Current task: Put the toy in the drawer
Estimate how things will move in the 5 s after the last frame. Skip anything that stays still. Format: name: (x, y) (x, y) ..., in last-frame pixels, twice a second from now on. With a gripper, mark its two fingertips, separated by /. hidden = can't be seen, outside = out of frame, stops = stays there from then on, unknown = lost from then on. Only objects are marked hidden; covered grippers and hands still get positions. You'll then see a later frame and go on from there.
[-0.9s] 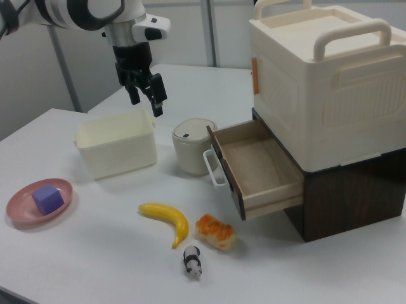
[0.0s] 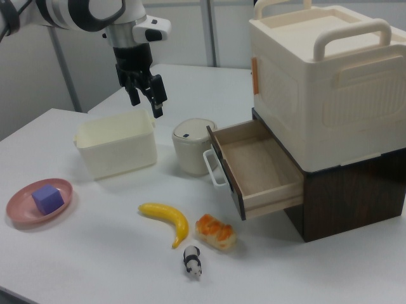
toy panda: (192, 262) (192, 262) (192, 262) (192, 262) (192, 262) (192, 262) (192, 262) (192, 262) (193, 258) (196, 252) (186, 204)
gripper: (158, 116)/(138, 105) (158, 118)/(139, 107) (160, 118)/(140, 108) (169, 131)/(146, 125) (184, 161)/(159, 161) (185, 197)/(160, 199) (186, 223)/(159, 228) (200, 240)/(172, 248) (204, 259)/(180, 266) (201, 260)/(188, 264) (187, 201)/(174, 204)

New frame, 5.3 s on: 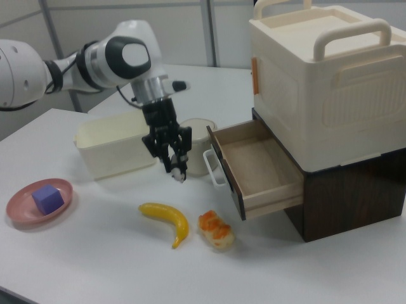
toy panda: (178, 168) (208, 153) (237, 140) (252, 156) (246, 169) stops
gripper: (184, 171)/(172, 173) (210, 154)/(198, 153) (243, 142)/(233, 138) (260, 158)/(249, 154) (269, 159)/(247, 150) (250, 158)/(229, 149) (194, 133)/(173, 126) (167, 113)/(145, 102) (148, 112)/(126, 101) (153, 114)/(131, 100) (156, 114)/(133, 101)

